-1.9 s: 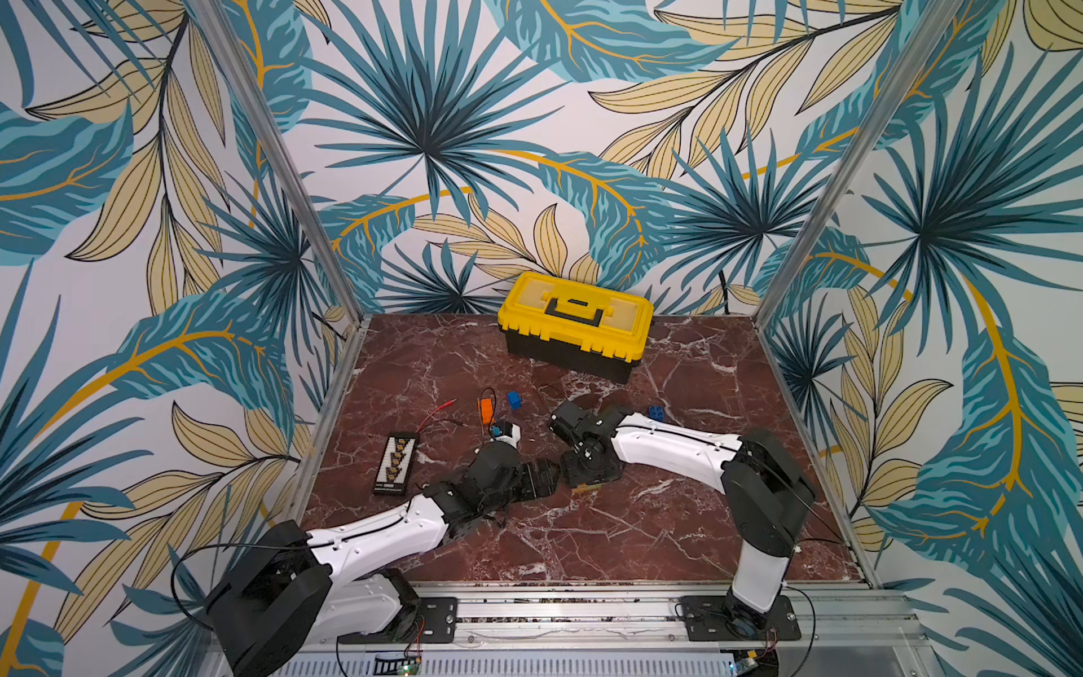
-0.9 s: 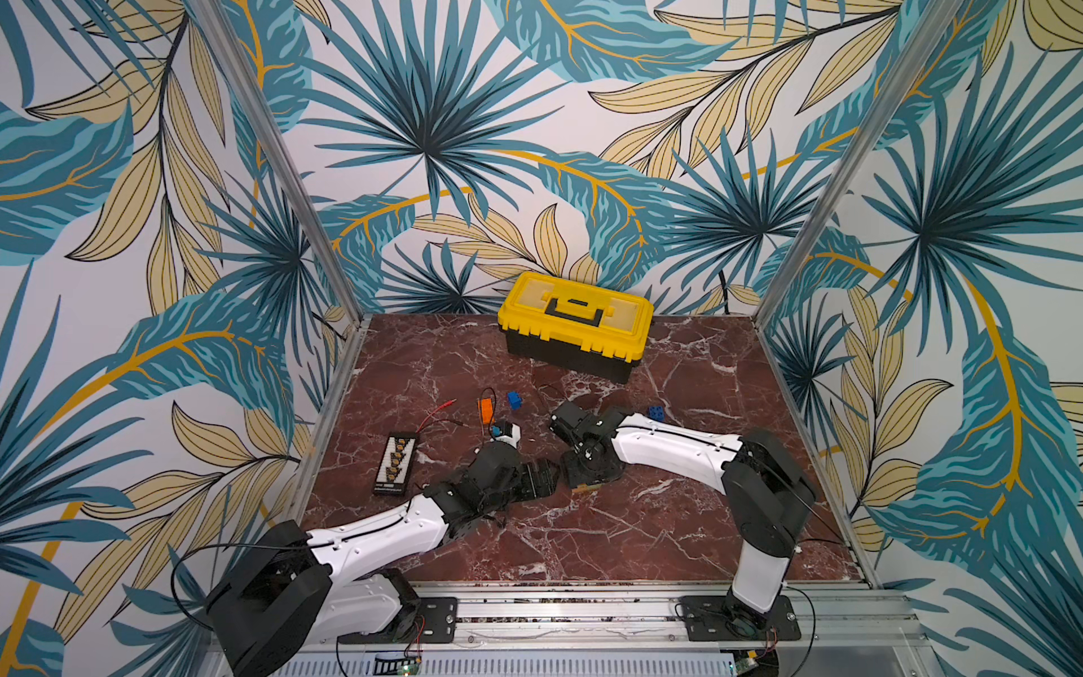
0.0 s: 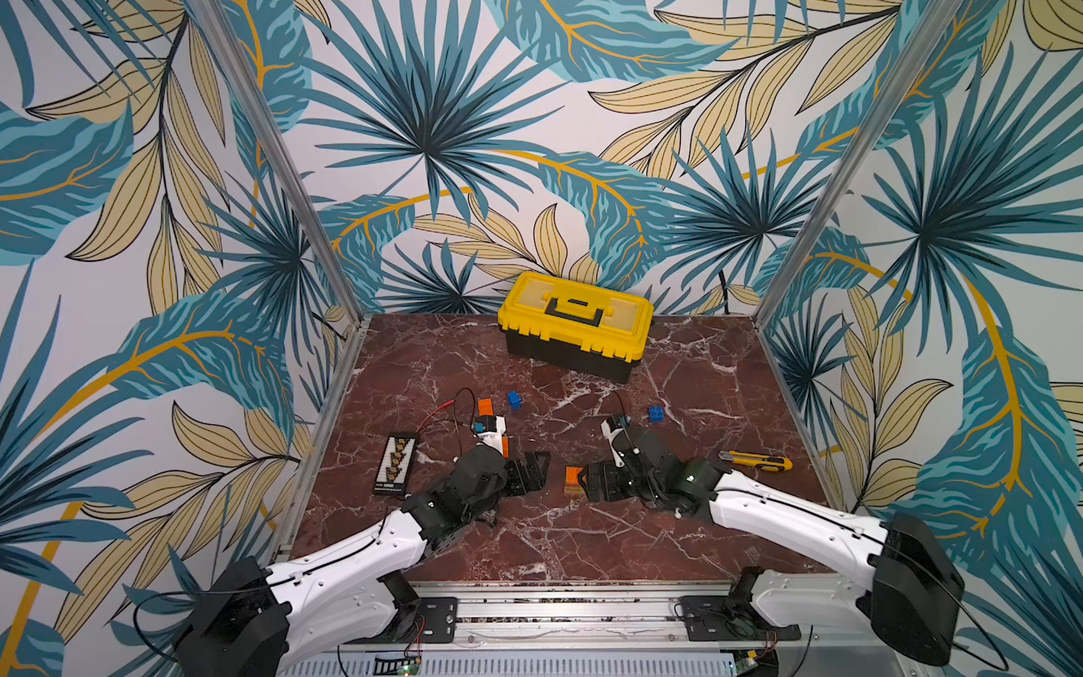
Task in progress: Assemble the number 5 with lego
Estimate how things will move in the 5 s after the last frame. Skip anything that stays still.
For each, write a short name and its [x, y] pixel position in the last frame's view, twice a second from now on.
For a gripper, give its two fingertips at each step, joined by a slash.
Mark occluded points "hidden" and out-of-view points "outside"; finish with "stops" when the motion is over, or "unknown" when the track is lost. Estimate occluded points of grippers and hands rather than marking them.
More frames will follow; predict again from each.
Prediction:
green, orange and tan lego assembly: [580, 481] [580, 481] [580, 481] [580, 481] [580, 481] [580, 481] [577, 481] [570, 472] [559, 467] [547, 463] [540, 459]
robot's right gripper: [571, 481]/[599, 475] [571, 480]/[599, 475] [571, 480]/[599, 475] [570, 483]/[601, 477] [570, 480]/[601, 474] [572, 480]/[600, 475] [570, 480]/[601, 476] [563, 481]/[598, 477] [566, 485]/[603, 486] [587, 461]/[625, 446] [583, 483]/[602, 455]

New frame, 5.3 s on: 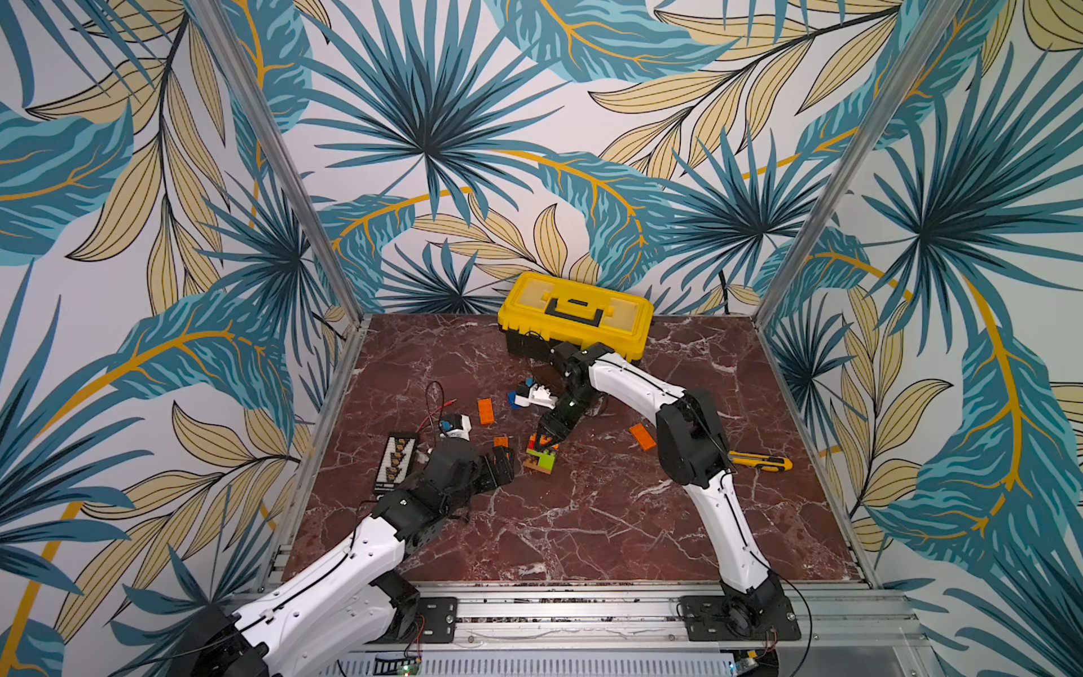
robot's left gripper: [522, 477]/[558, 471] [515, 477]/[552, 469] [506, 467]/[544, 459] [483, 461]/[522, 451] [472, 461]/[511, 451] [473, 462]/[512, 451] [475, 463]/[513, 453] [480, 464]/[518, 455] [529, 443]/[569, 440] [553, 459]/[595, 462] [553, 459]/[595, 462]
robot's right gripper: [580, 493]/[595, 465] [574, 490]/[584, 467] [573, 481]/[579, 469] [553, 460]/[560, 450] [535, 458]/[540, 450] [537, 451]/[541, 444] [535, 445]/[543, 434] [549, 409]/[565, 393] [633, 436]/[658, 442] stops

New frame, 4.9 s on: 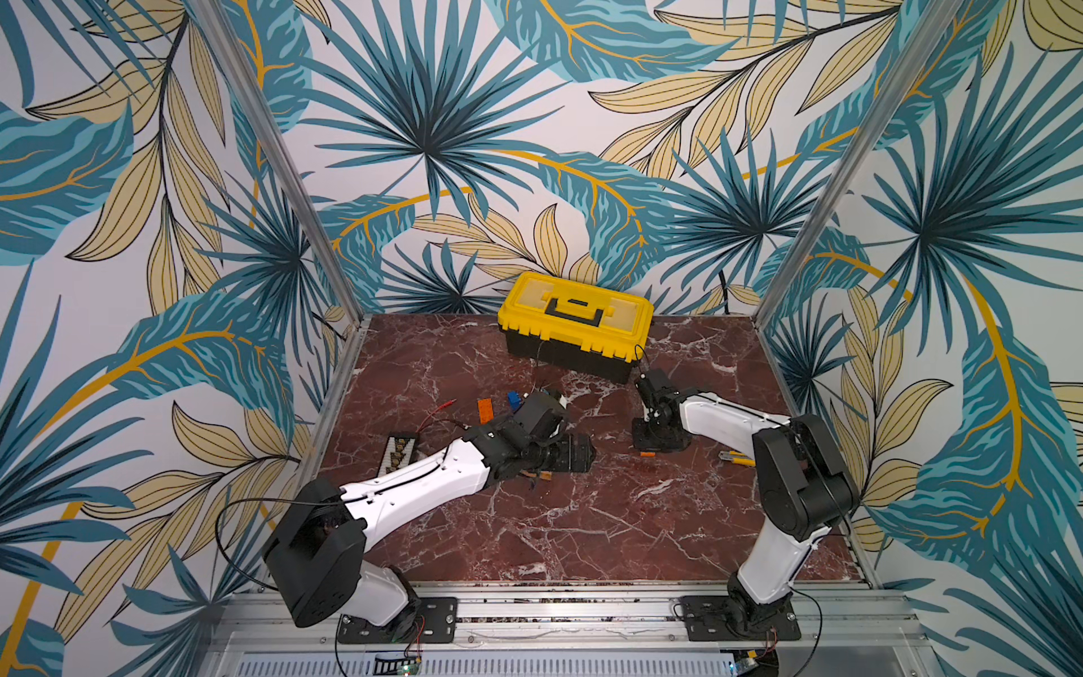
orange lego brick: [648, 447] [650, 454] [607, 449] [602, 467] [596, 486] stops
robot's left gripper: [553, 459]/[595, 462] [554, 459]/[595, 461] [554, 455]/[595, 456] [543, 452]/[585, 453] [504, 462]/[545, 455] [490, 463]/[529, 453] [490, 462]/[529, 451] [492, 461]/[531, 450] [509, 464]/[547, 457] [568, 453]/[608, 457] [585, 448]/[625, 454]
robot's right gripper: [629, 432]/[656, 435] [634, 437]/[654, 439] [639, 443]/[652, 444] [628, 449]/[641, 446] [601, 483]/[608, 472] [598, 509]/[598, 496] [599, 501]/[598, 488] [601, 500]/[600, 474] [594, 463]/[609, 436] [652, 412]/[679, 418] [646, 404]/[671, 411]

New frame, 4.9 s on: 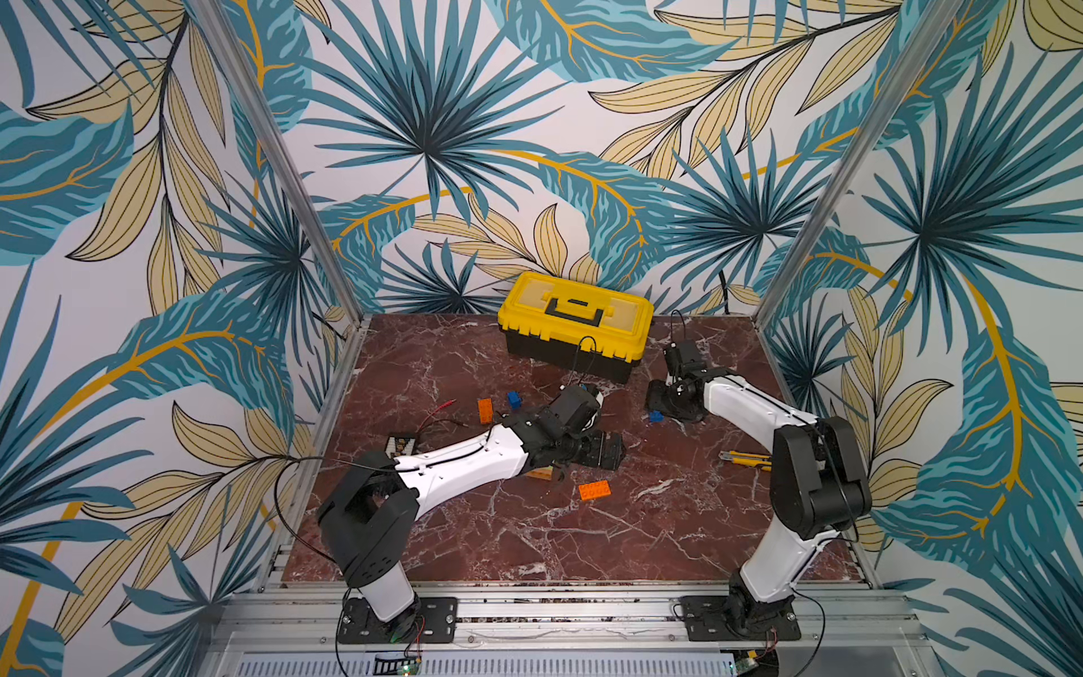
small blue lego brick: [655, 416] [655, 416] [655, 416] hidden hidden [646, 459] hidden hidden hidden hidden hidden
robot's left gripper: [585, 447]/[625, 454] [585, 445]/[626, 451] [590, 438]/[630, 442] [591, 437]/[632, 440] [587, 440]/[627, 443] [584, 438]/[625, 440] [585, 438]/[625, 440] [576, 438]/[617, 442] [559, 438]/[599, 440] [534, 449]/[574, 450] [512, 460]/[551, 456]
robot's right gripper: [648, 403]/[672, 410] [644, 409]/[667, 414] [647, 411]/[664, 414] [649, 413]/[662, 415] [644, 431]/[658, 433] [637, 454]/[654, 456] [640, 454]/[653, 455] [633, 454]/[646, 455] [623, 467]/[637, 467] [614, 475]/[627, 476] [603, 487]/[617, 486]

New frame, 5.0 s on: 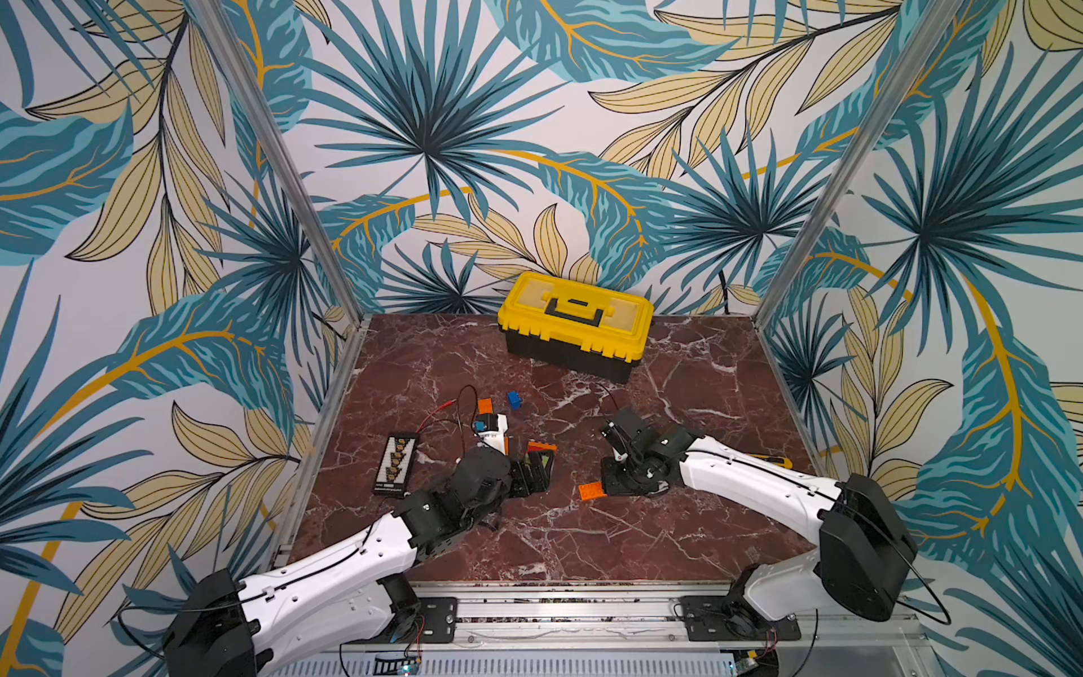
robot's left gripper: [513, 459]/[552, 455] [511, 465]/[550, 459] [512, 466]/[551, 460] [512, 466]/[551, 460] [512, 467]/[551, 461] [512, 467]/[551, 461] [511, 467]/[551, 461] [497, 465]/[537, 458] [467, 462]/[507, 448] [431, 472]/[470, 447] [408, 487]/[444, 455]
robot's right gripper: [604, 485]/[618, 485] [597, 489]/[610, 488] [596, 490]/[610, 488] [594, 490]/[608, 488] [595, 493]/[609, 490] [595, 489]/[609, 487] [601, 486]/[615, 485] [596, 486]/[618, 484] [568, 452]/[591, 452] [494, 442]/[517, 436] [483, 447]/[508, 439]

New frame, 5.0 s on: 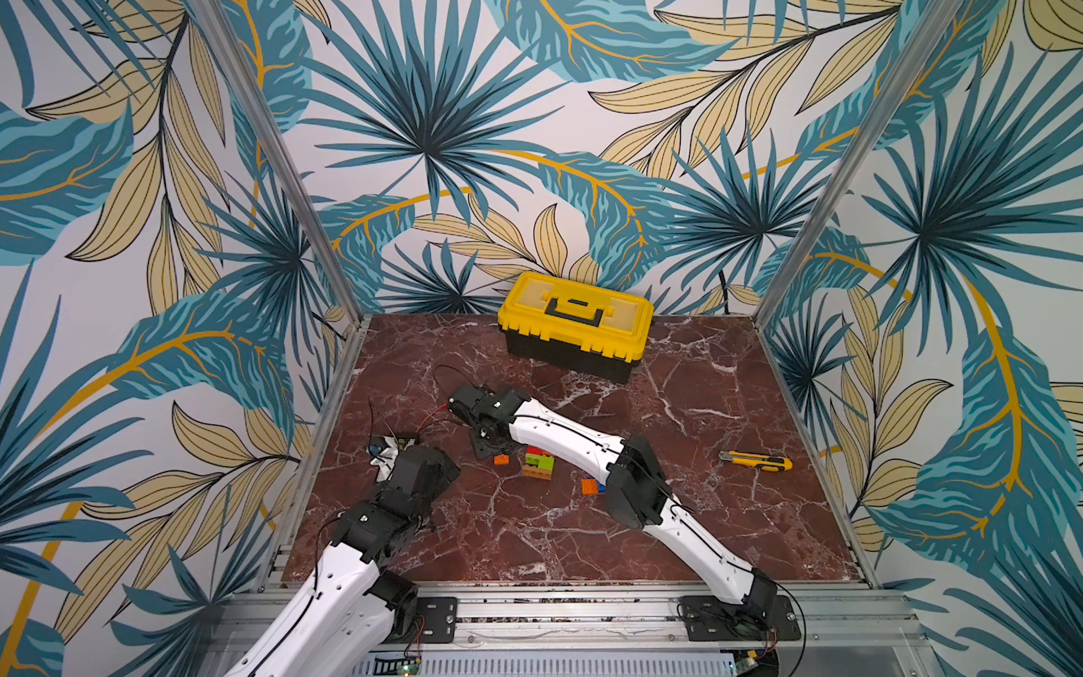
orange lego brick: [501, 450] [501, 450] [503, 453] [520, 465] [566, 484] [579, 514] [589, 527] stops
robot's left gripper: [408, 488]/[444, 456] [410, 490]/[446, 458] [421, 499]/[457, 469] [423, 497]/[460, 468] [472, 491]/[506, 469] [488, 494]/[524, 475] [480, 489]/[516, 470] [479, 487]/[516, 468] [470, 477]/[507, 459] [479, 422]/[512, 410] [499, 400]/[524, 393]
robot's right gripper: [484, 448]/[508, 439] [490, 455]/[511, 448] [492, 455]/[505, 451] [508, 463]/[521, 457] [576, 503]/[587, 493] [571, 521]/[577, 507] [594, 538]/[594, 522] [595, 535]/[595, 520] [590, 529]/[591, 497] [536, 454]/[566, 433] [561, 450]/[595, 448]

